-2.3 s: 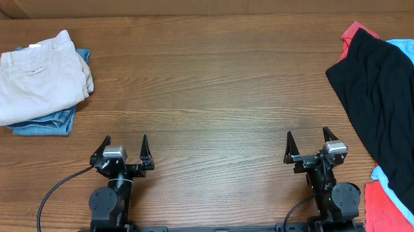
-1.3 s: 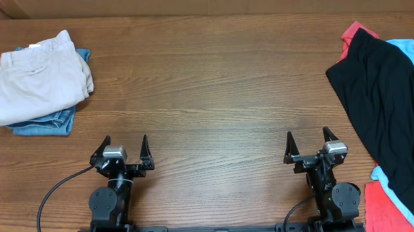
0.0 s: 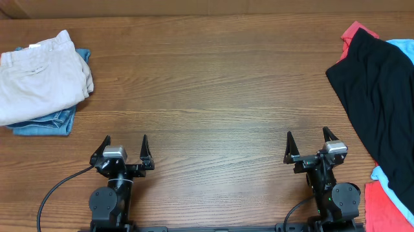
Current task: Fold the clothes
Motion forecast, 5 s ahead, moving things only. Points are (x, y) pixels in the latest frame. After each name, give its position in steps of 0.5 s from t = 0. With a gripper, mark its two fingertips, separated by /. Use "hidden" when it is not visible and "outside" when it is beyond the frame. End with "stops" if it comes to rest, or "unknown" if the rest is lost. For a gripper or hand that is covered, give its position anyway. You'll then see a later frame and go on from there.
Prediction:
black t-shirt: (383, 102) (383, 102) (383, 102) (383, 102) (383, 102) (383, 102) (383, 102) (383, 102) (383, 101) (378, 89) (335, 97)
robot's left gripper: (110, 137)/(144, 135) (110, 137)/(144, 136) (98, 137)/(135, 133) (94, 121)/(132, 116) (106, 115)/(143, 112) (107, 115)/(143, 112) (107, 115)/(143, 112) (107, 115)/(143, 112) (107, 114)/(143, 111) (106, 111)/(143, 109) (105, 108)/(142, 105)
robot's right gripper: (290, 133)/(324, 128) (289, 133)/(323, 128) (308, 128)/(346, 128) (307, 107)/(346, 109) (316, 105)/(350, 114) (394, 149)/(413, 180) (395, 172)/(405, 201) (401, 180)/(403, 186) (403, 176)/(403, 176) (366, 102)/(366, 102) (257, 99)/(258, 99)

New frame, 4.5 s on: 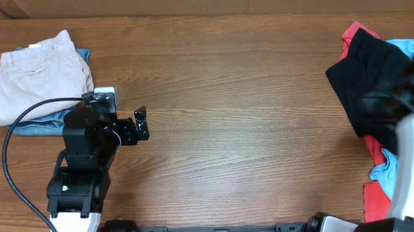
black t-shirt: (378, 89) (335, 97) (296, 105) (279, 109) (277, 110) (276, 107) (214, 92) (173, 82) stops
robot's left gripper: (106, 111)/(143, 109) (105, 108)/(142, 105) (107, 106)/(143, 103) (132, 102)/(165, 104) (175, 107)/(200, 113) (193, 114)/(193, 114) (86, 38)/(111, 33) (133, 124)/(160, 115) (152, 136)/(171, 128) (154, 140)/(170, 130) (165, 136)/(175, 126)
robot's right gripper: (366, 102)/(366, 102) (257, 99)/(258, 99) (188, 79)/(206, 75) (263, 77)/(294, 84) (298, 94)/(330, 106) stops

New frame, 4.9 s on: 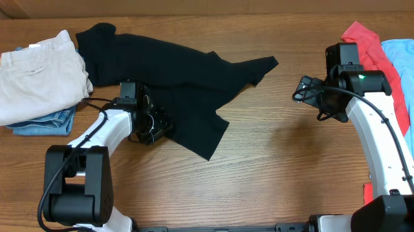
black t-shirt: (173, 82) (164, 95) (155, 108) (151, 114) (151, 114) (151, 114) (153, 107) (161, 103) (169, 102) stops
robot's left gripper: (162, 136)/(175, 125) (173, 140)/(173, 140) (113, 156)/(113, 156) (102, 157)/(102, 157) (101, 155)/(101, 155) (101, 155)/(101, 155) (101, 154)/(101, 154) (103, 151)/(103, 151) stops
robot's right gripper: (298, 97)/(330, 109) (298, 97)/(330, 109) (283, 94)/(313, 104) (257, 116)/(284, 121) (252, 121)/(278, 125) (247, 118)/(269, 132) (259, 121)/(259, 121) (299, 94)/(306, 97) (292, 120)/(301, 123) (275, 145)/(283, 148) (267, 138)/(276, 142)

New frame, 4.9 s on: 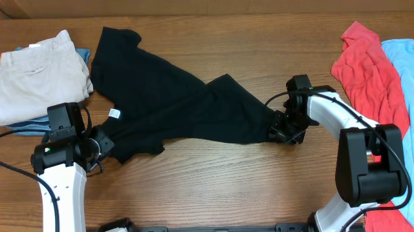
black t-shirt: (169, 102) (182, 98) (194, 93) (203, 92) (198, 104) (197, 63) (212, 29) (218, 56) (217, 75) (215, 95) (214, 87)
robot's left gripper: (102, 150)/(102, 150) (102, 150)/(102, 150) (90, 129)/(90, 129) (48, 81)/(48, 81) (32, 69)/(33, 69) outside outside (145, 102)/(146, 102) (133, 143)/(133, 143) (127, 155)/(127, 155) (127, 124)/(128, 124)
robot's right gripper: (268, 139)/(277, 143) (271, 137)/(271, 137) (287, 103)/(287, 103) (357, 52)/(358, 52) (395, 38)/(395, 38) (331, 10)/(331, 10) (374, 5)/(374, 5) (336, 89)/(336, 90) (330, 130)/(331, 130) (335, 146)/(335, 147) (328, 126)/(329, 126)

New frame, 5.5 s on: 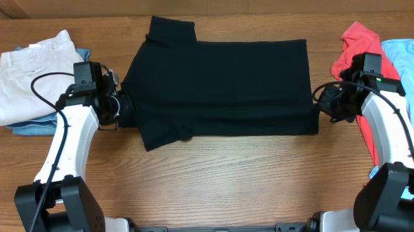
robot's left gripper: (130, 108)/(131, 108) (130, 103)/(133, 101) (131, 106)/(139, 102) (135, 102)/(143, 98) (145, 103)/(148, 101) (147, 94)/(147, 94) (148, 94)/(150, 93) (148, 95)/(152, 93) (147, 96)/(153, 92) (148, 102)/(154, 99) (149, 94)/(149, 94)
robot's right gripper: (321, 108)/(321, 108) (321, 103)/(321, 103) (316, 108)/(317, 108) (316, 108)/(317, 109) (316, 108)/(317, 109) (317, 103)/(318, 104) (317, 100)/(318, 101) (317, 104)/(318, 104) stops

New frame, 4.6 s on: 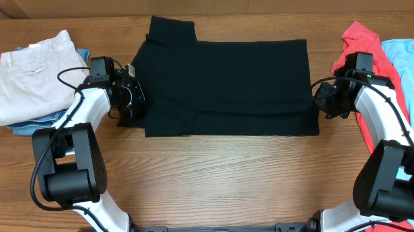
robot's left gripper: (149, 100)/(152, 98) (147, 92)/(147, 92) (137, 86)/(138, 85) (138, 79)/(139, 78) (138, 79)/(140, 78) (131, 81)/(134, 78) (138, 78)/(138, 78) (172, 86)/(173, 86) (176, 94)/(177, 94) (172, 85)/(174, 85) (171, 84)/(175, 83)
robot's right gripper: (316, 106)/(318, 106) (317, 102)/(318, 103) (318, 95)/(319, 96) (314, 99)/(316, 100) (296, 108)/(298, 108) (295, 110)/(297, 111) (295, 110)/(297, 111) (295, 110)/(297, 111) (295, 110)/(297, 111) (295, 110)/(297, 111) (297, 94)/(299, 94)

